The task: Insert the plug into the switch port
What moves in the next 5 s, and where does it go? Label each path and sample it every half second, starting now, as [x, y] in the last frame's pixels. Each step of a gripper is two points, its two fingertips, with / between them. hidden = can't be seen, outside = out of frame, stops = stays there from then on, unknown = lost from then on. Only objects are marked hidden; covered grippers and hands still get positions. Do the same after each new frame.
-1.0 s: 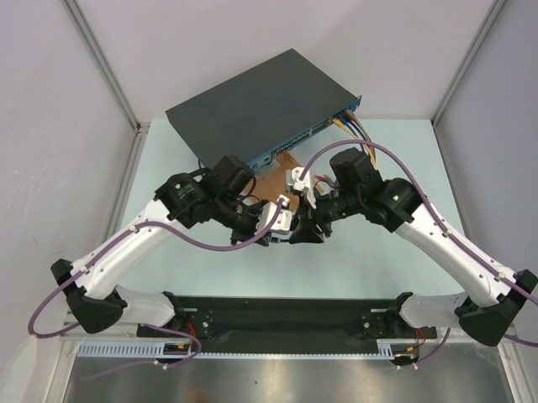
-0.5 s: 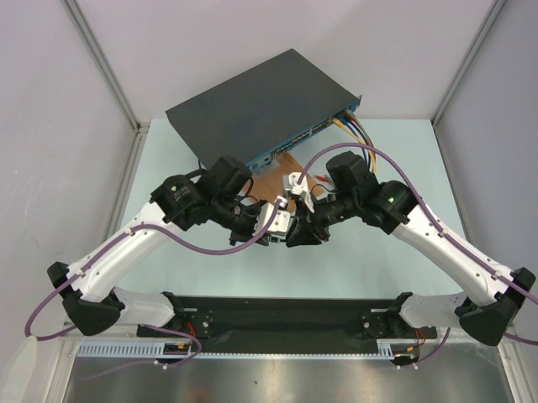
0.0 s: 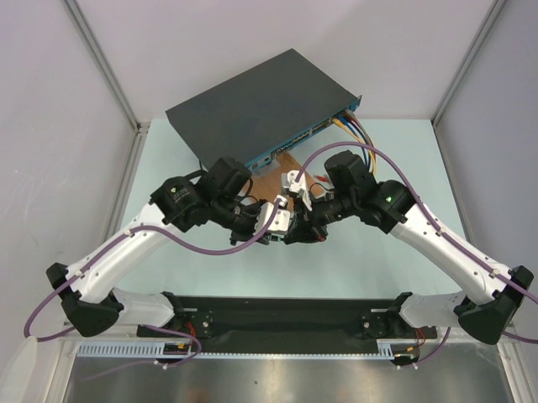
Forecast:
plug on black cable: [277, 238] [284, 216] [288, 188] [281, 174] [279, 173] [277, 171] [276, 168] [274, 166] stops
robot's left gripper: [269, 240]/[269, 240] [249, 185]/[259, 209] [194, 162]/[208, 157] [198, 180]/[203, 163] [202, 174]/[202, 158] [211, 169]/[210, 155] [217, 162]/[216, 152] stops
robot's right gripper: [284, 240]/[284, 240] [295, 218]/[295, 218] [303, 190]/[303, 190] [289, 179]/[289, 179] [286, 179]/[286, 179] [286, 180]/[286, 180] [285, 176]/[285, 176] [283, 173]/[283, 173] [282, 172]/[282, 172] [281, 170]/[281, 170] [278, 169]/[278, 169]

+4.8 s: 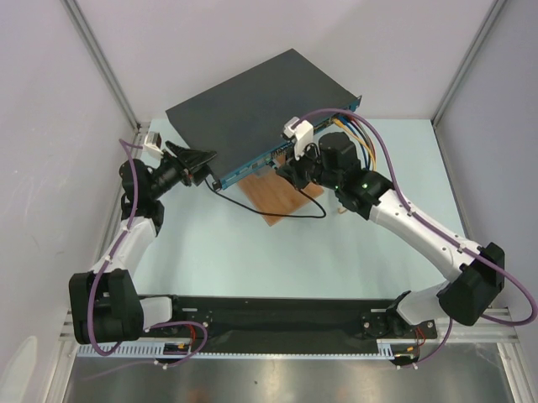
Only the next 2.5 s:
robot's left gripper: [217, 162]/[216, 152] [217, 161]/[216, 152] [216, 162]/[216, 152] [200, 167]/[202, 152] [165, 169]/[176, 153] [154, 187]/[181, 185]
robot's right gripper: [278, 169]/[278, 169] [277, 169]/[277, 169] [277, 170]/[278, 170] [280, 178]/[296, 162] [325, 157]/[351, 140] [360, 174]/[385, 171]

